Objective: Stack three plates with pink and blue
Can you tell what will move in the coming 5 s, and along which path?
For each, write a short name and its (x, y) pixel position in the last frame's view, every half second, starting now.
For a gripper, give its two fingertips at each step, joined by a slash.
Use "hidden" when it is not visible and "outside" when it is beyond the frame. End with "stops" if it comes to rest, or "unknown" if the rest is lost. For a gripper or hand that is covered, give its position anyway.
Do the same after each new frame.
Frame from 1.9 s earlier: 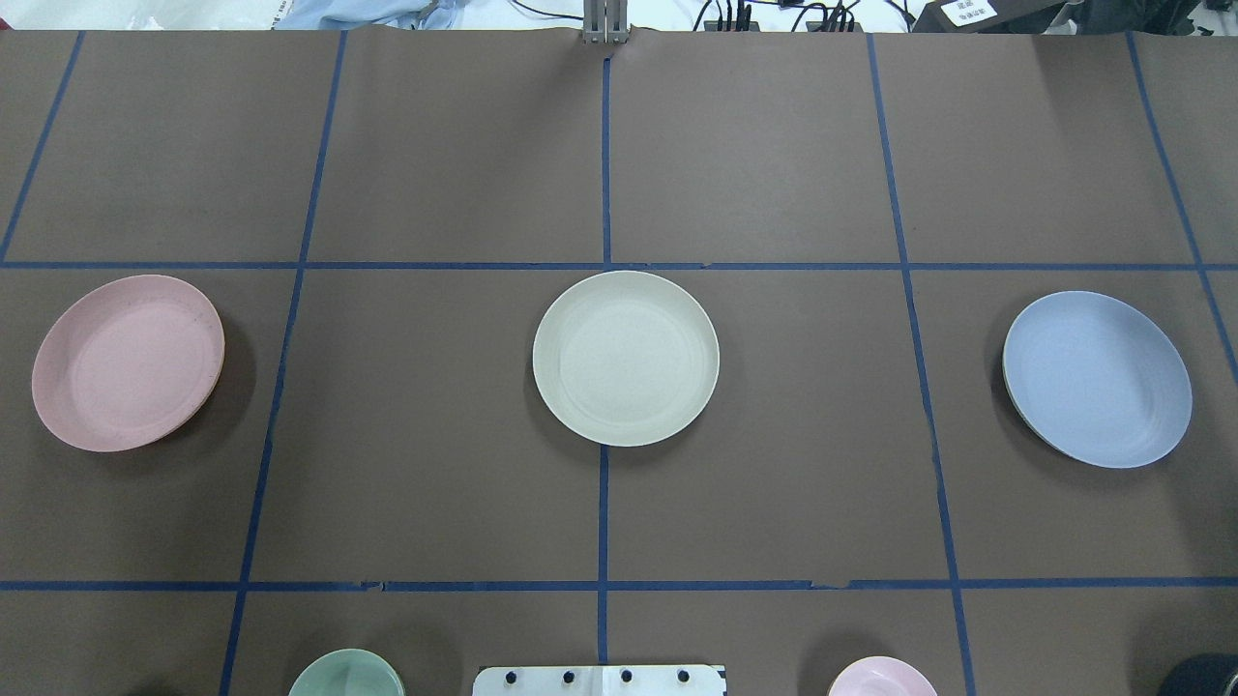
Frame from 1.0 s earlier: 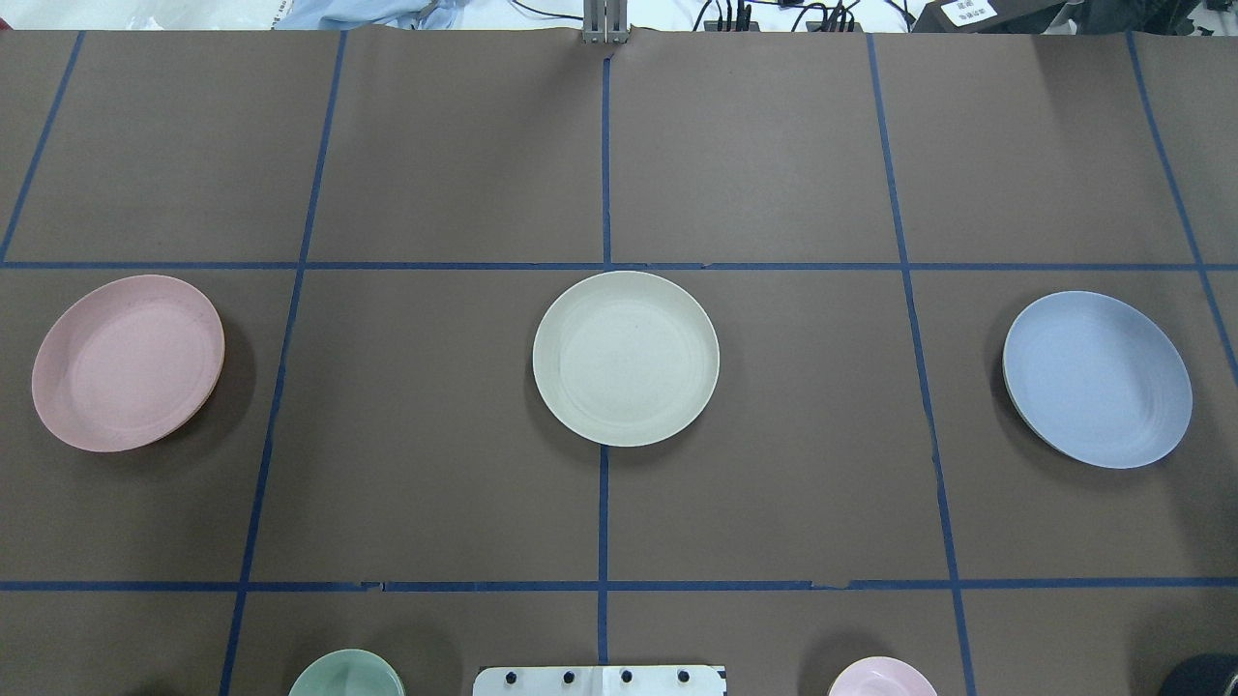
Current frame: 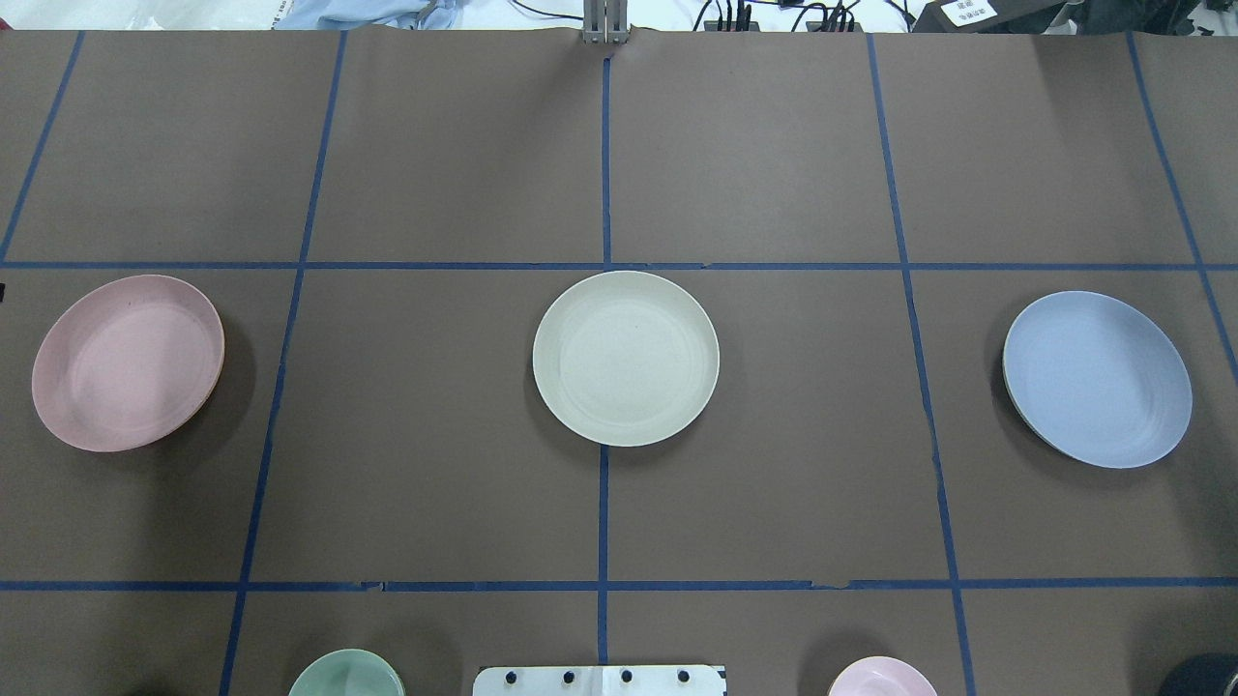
pink plate: (128, 363) (128, 363) (128, 363) (132, 364) (137, 363) (132, 343) (172, 282) (214, 239) (276, 234) (341, 236) (433, 277)
robot's left gripper: outside (4, 342)/(67, 340) (26, 356)/(72, 354) (48, 358)/(66, 358) (59, 360)/(63, 360) (44, 337)/(47, 337) (74, 288)/(77, 287) (110, 250)/(113, 249) (174, 242)/(177, 240) (230, 254)/(233, 252) (312, 287)/(315, 286)
robot's right gripper: outside outside outside outside outside outside (1210, 311)/outside (1164, 351)/(1228, 343) (1128, 369)/(1189, 364) (1135, 375)/(1161, 373) (1159, 364)/(1161, 364)

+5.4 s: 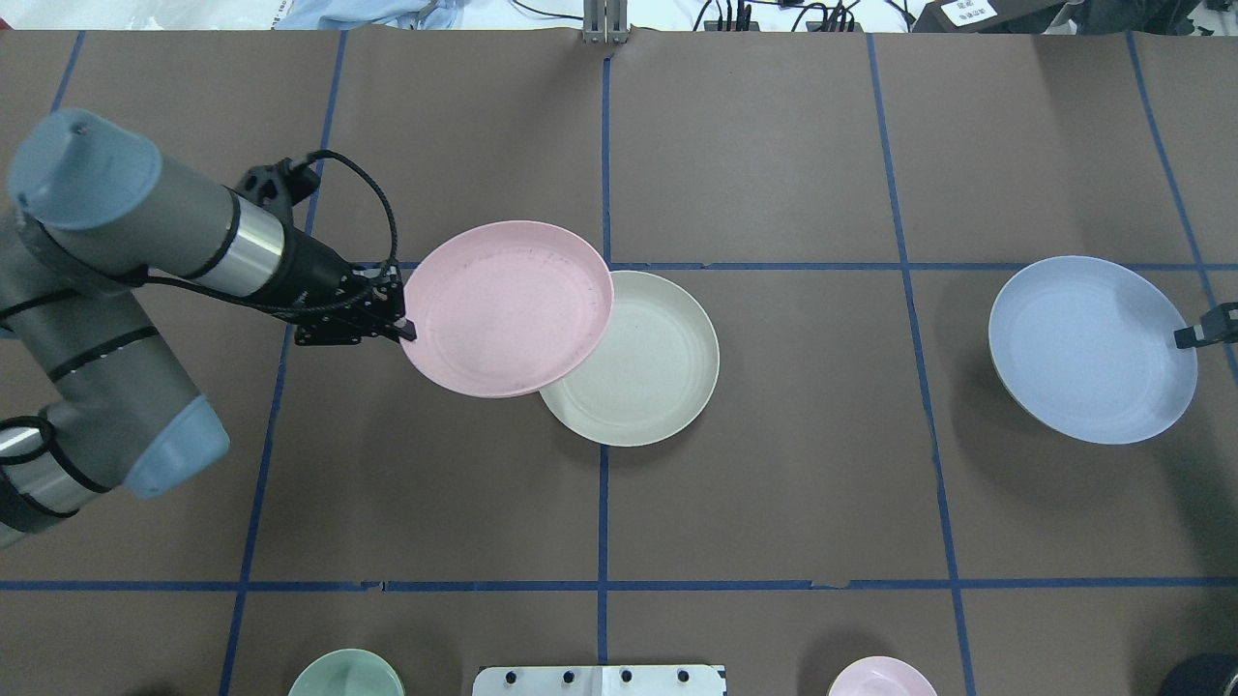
pink plate: (507, 309) (557, 322) (606, 334) (621, 342) (627, 350) (631, 356) (631, 356) (631, 356) (631, 356) hidden hidden
blue plate: (1093, 350) (1089, 334) (1086, 319) (1072, 303) (1056, 287) (1011, 269) (858, 282) (704, 295) (651, 328) (640, 344) (636, 349)
robot's left gripper: (401, 330)/(404, 329) (491, 350)/(494, 348) (518, 354)/(521, 352) (534, 371)/(538, 369) (528, 373)/(545, 366) (464, 333)/(529, 310) (383, 293)/(453, 282) (329, 278)/(399, 277) (293, 264)/(365, 262) (292, 264)/(363, 262) (280, 256)/(352, 255)
robot's right gripper: (1176, 344)/(1178, 344) (1178, 326)/(1180, 326) (1169, 314)/(1172, 314) (1166, 310)/(1169, 310) (1161, 301)/(1163, 301) (1091, 274)/(1093, 274) (934, 277)/(936, 277) (792, 285)/(795, 285) (735, 331)/(738, 332) (721, 333)/(727, 333) (725, 286)/(785, 292)

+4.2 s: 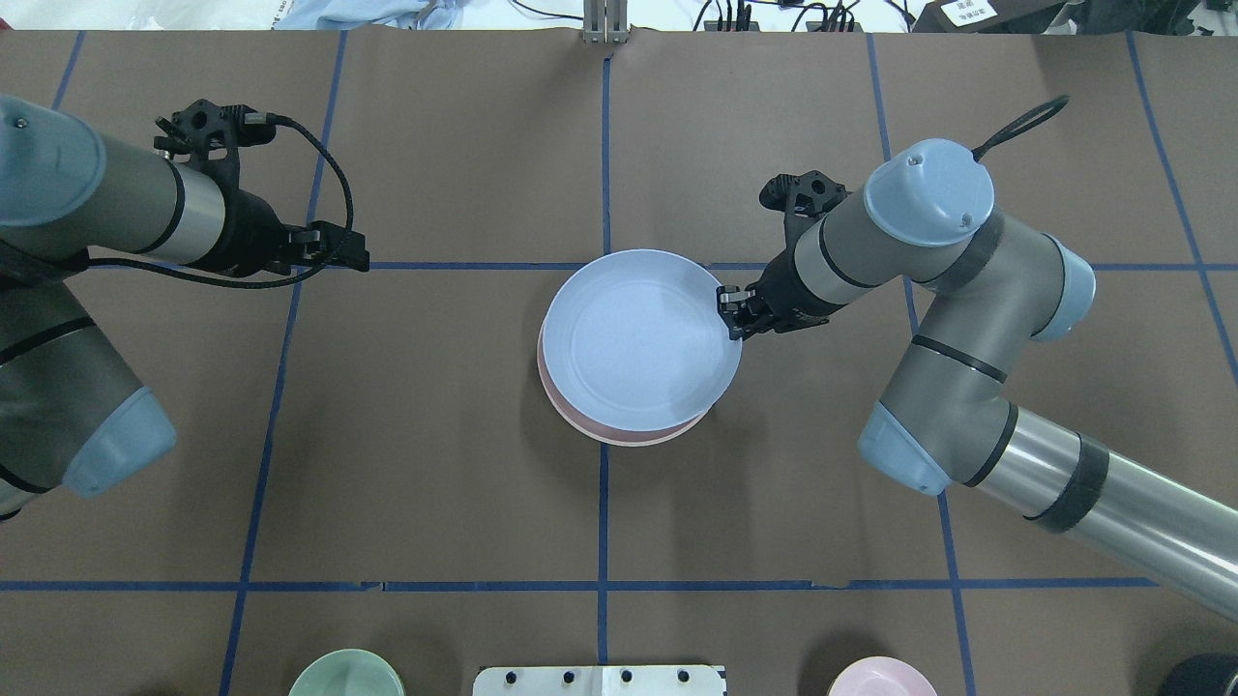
robot's left gripper: (292, 263)/(364, 262) (292, 264)/(363, 263) (255, 246)/(327, 248) (77, 180)/(151, 204) outside outside outside outside outside outside outside
robot's right gripper: (732, 335)/(735, 335) (707, 329)/(737, 331) (767, 259)/(832, 262) (991, 208)/(1054, 193) outside outside outside outside outside outside outside

